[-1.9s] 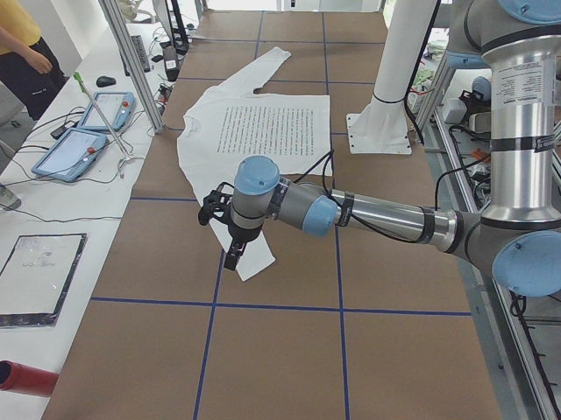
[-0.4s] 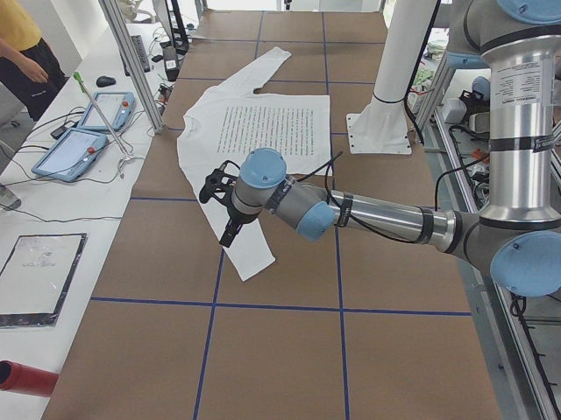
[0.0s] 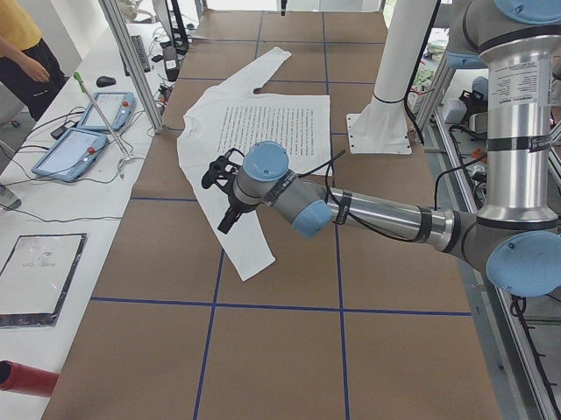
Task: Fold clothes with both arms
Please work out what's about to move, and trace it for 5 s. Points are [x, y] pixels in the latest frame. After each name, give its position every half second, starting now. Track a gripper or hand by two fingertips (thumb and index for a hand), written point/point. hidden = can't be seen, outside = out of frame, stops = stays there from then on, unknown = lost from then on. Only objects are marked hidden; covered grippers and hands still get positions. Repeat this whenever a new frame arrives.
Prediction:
robot's left gripper: [225, 227]/[242, 203] [231, 219]/[248, 195] stops
robot's right gripper: [283, 16]/[284, 10] [275, 32]/[277, 27] [275, 43]/[277, 37] [274, 49]/[276, 43] [275, 51]/[277, 46] [278, 50]/[279, 48] [276, 48]/[276, 48] [269, 46]/[269, 46] [247, 70]/[247, 70] [231, 104]/[231, 104] [235, 127]/[236, 127]

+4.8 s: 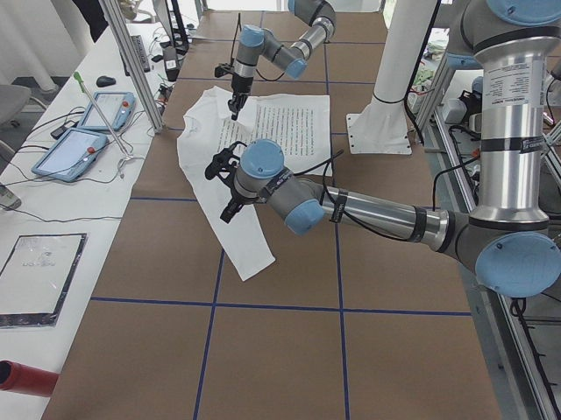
human hand: outside outside outside outside outside outside outside [102, 12]/[98, 18] [92, 20]/[89, 25] outside outside
robot's left gripper: [229, 215]/[247, 192] [228, 217]/[244, 192] [219, 230]/[232, 204] [210, 251]/[221, 225] [222, 274]/[227, 249] [233, 280]/[237, 257] [240, 282]/[243, 261] [244, 283]/[247, 264] [246, 281]/[248, 264] [246, 270]/[246, 269] [233, 229]/[233, 228]
robot's right gripper: [233, 120]/[233, 120] [237, 134]/[237, 134] [242, 141]/[243, 140] [242, 143]/[249, 136] [242, 130]/[249, 124] [249, 113]/[255, 110] [250, 112]/[256, 108] [251, 113]/[256, 108] [252, 112]/[257, 108] [252, 112]/[257, 108] [251, 101]/[256, 97]

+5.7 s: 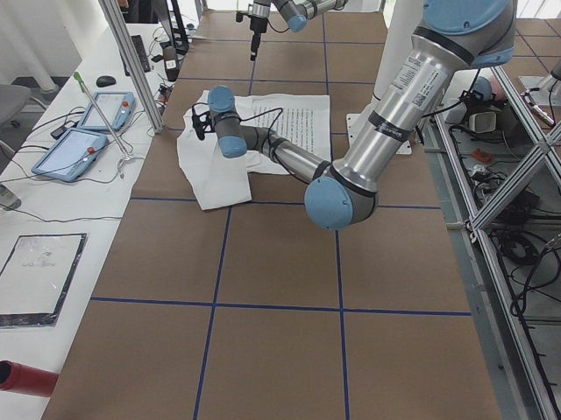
robot's left gripper: [226, 139]/[225, 138] [242, 99]/[242, 99] [257, 86]/[257, 86] [260, 88]/[260, 87] [261, 86]/[261, 85] [261, 85]/[260, 83] [265, 89]/[257, 72] [271, 98]/[267, 80] [267, 118]/[273, 101] [270, 136]/[278, 118] [275, 135]/[282, 116]
robot's right gripper: [252, 61]/[254, 58] [257, 55]/[259, 52] [261, 52]/[263, 48] [262, 51]/[263, 48] [262, 51]/[263, 48] [263, 50]/[264, 46] [263, 48]/[265, 45] [263, 45]/[269, 41] [276, 50]/[285, 47] [292, 74]/[301, 71] [311, 91]/[321, 87]

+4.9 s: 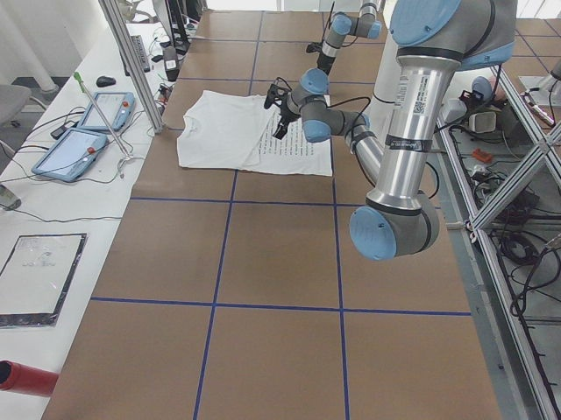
robot's left gripper: [275, 136]/[281, 117] [285, 131]/[291, 112] [287, 130]/[293, 110] [286, 131]/[291, 111] [286, 131]/[291, 112] [294, 138]/[296, 118] [310, 165]/[308, 149] [318, 174]/[314, 159] [329, 178]/[324, 164] [333, 177]/[328, 165] [332, 177]/[328, 166]
robot's right gripper: [308, 89]/[318, 85] [320, 97]/[330, 93] [322, 98]/[330, 94] [324, 98]/[329, 95] [326, 97]/[326, 97] [328, 92]/[328, 92] stops

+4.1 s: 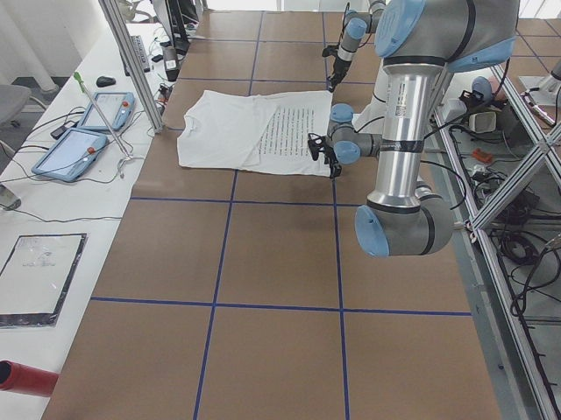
robot's left gripper: [331, 178]/[326, 164] [333, 177]/[329, 166] [332, 176]/[328, 166] [333, 177]/[330, 168] [333, 179]/[329, 170] [331, 178]/[328, 170] [328, 172]/[328, 171] [327, 164]/[327, 164] [331, 145]/[331, 144] [343, 142]/[343, 141] [343, 137]/[342, 136]
robot's right gripper: [330, 92]/[330, 92] [330, 92]/[330, 91] [330, 91]/[330, 91] [330, 92]/[330, 92] [330, 92]/[330, 92] [330, 92]/[330, 92] [330, 92]/[330, 92] [330, 92]/[330, 92] [335, 90]/[335, 90] [343, 86]/[343, 86] [339, 82]/[340, 82]

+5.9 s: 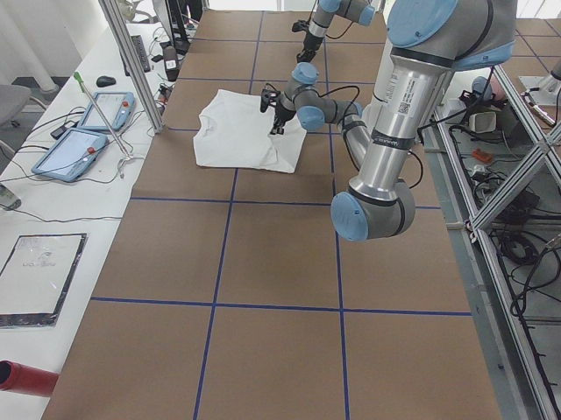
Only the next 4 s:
white long-sleeve shirt: [253, 128] [247, 128] [242, 128] [240, 128] [237, 129] stops
robot's left gripper: [274, 133]/[274, 133] [240, 137]/[240, 136] [222, 143]/[222, 143] [208, 151]/[208, 151] [204, 156]/[204, 155] [203, 156]/[203, 155] [202, 157]/[202, 157] [198, 157]/[199, 155] [197, 151]/[198, 147]
robot's right gripper: [299, 72]/[299, 72] [265, 69]/[265, 68] [239, 72]/[239, 72] [226, 77]/[226, 77] [222, 77]/[222, 77] [223, 78]/[223, 78] [221, 79]/[225, 77] [218, 78]/[226, 75] [238, 81]/[247, 79]

